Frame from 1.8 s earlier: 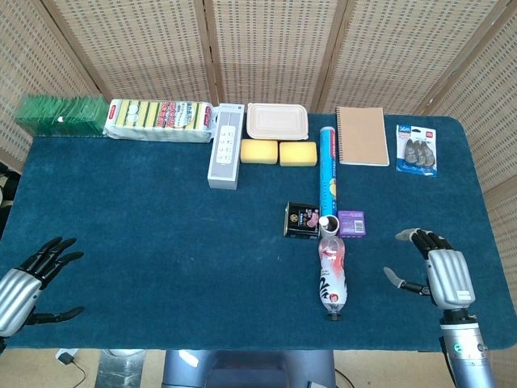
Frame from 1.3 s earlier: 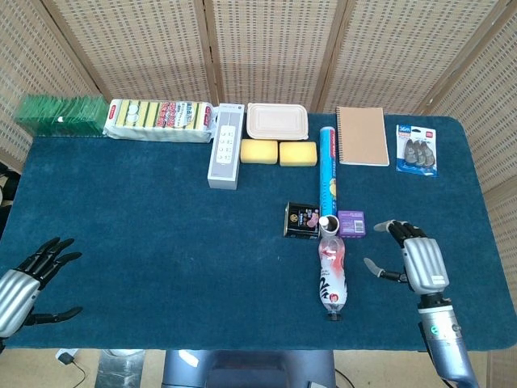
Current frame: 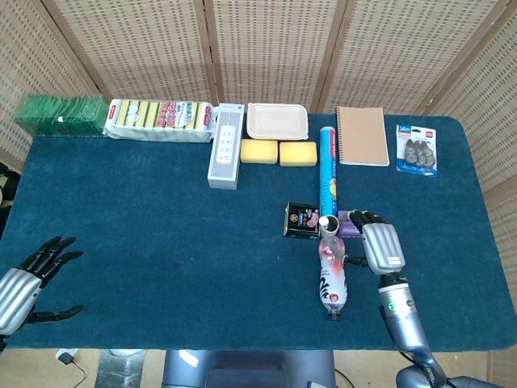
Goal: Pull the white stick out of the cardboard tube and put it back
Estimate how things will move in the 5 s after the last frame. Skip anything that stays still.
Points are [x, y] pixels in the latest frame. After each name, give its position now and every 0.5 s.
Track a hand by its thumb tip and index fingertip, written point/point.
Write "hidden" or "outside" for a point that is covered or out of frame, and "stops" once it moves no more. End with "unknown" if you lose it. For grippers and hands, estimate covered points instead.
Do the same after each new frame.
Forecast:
right robot hand: [332, 244]/[340, 217] [322, 244]/[330, 214] [314, 241]/[325, 213] [312, 236]/[322, 212] [315, 233]/[322, 211] [320, 230]/[324, 213] [321, 230]/[326, 214] [321, 230]/[326, 220] [321, 231]/[326, 225] [316, 232]/[322, 224] [306, 233]/[312, 224]

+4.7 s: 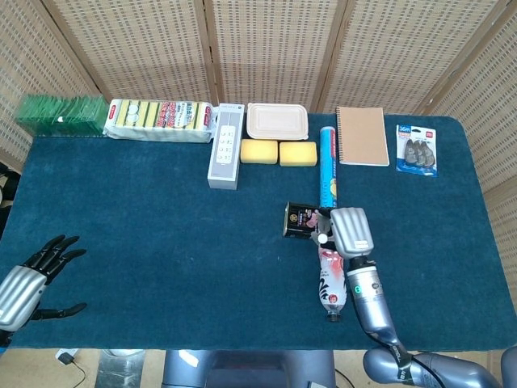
clear stick with white cap: [325, 233] [313, 232] [311, 227] [311, 219] [313, 216] [322, 212] [347, 231] [370, 244] [379, 248] [370, 263] [364, 271]
right robot hand: [313, 233]/[318, 223] [300, 234]/[307, 225] [297, 229]/[302, 218] [297, 218]/[303, 209] [298, 210]/[307, 205] [311, 202]/[320, 198] [335, 225]/[347, 221] [358, 241]/[371, 238] [366, 243]/[380, 242] [358, 259]/[371, 259] [350, 267]/[363, 268]

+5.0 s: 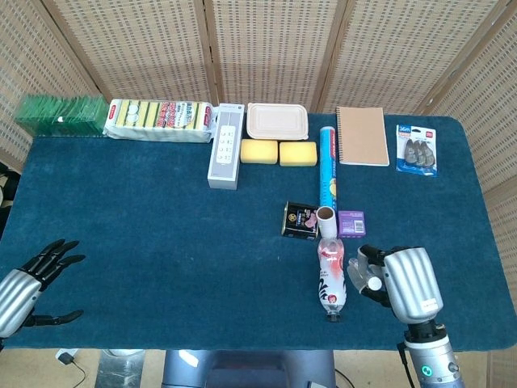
clear stick with white cap: [364, 272] [371, 253] [350, 237] [328, 224] [315, 217] [307, 208] [312, 201] [315, 202] [321, 201] [327, 204] [330, 207]
left robot hand: [83, 311]/[85, 256] [86, 310]/[88, 255] [85, 307]/[87, 253] [84, 304]/[85, 250] [85, 303]/[85, 248] stops
right robot hand: [350, 268]/[363, 269] [355, 245]/[369, 247] [334, 228]/[348, 229] [311, 216]/[324, 217] [296, 209]/[308, 209] [289, 200]/[300, 199] [296, 192]/[306, 190] [301, 194]/[310, 190] [308, 193]/[316, 189] [315, 194]/[323, 191] [318, 197]/[325, 195]

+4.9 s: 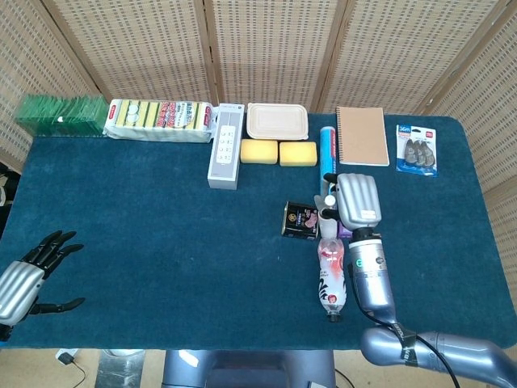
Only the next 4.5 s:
clear stick with white cap: [329, 206] [333, 209] [338, 212] [338, 219] [334, 224] [331, 226] [328, 224] [323, 221] [322, 223] [320, 226]
right robot hand: [317, 196]/[324, 194] [324, 200]/[331, 197] [330, 204]/[337, 200] [330, 211]/[338, 207] [325, 216]/[333, 212] [320, 220]/[328, 215] [318, 222]/[324, 213] [317, 224]/[321, 205] [319, 219]/[323, 189] [343, 226]/[345, 193]

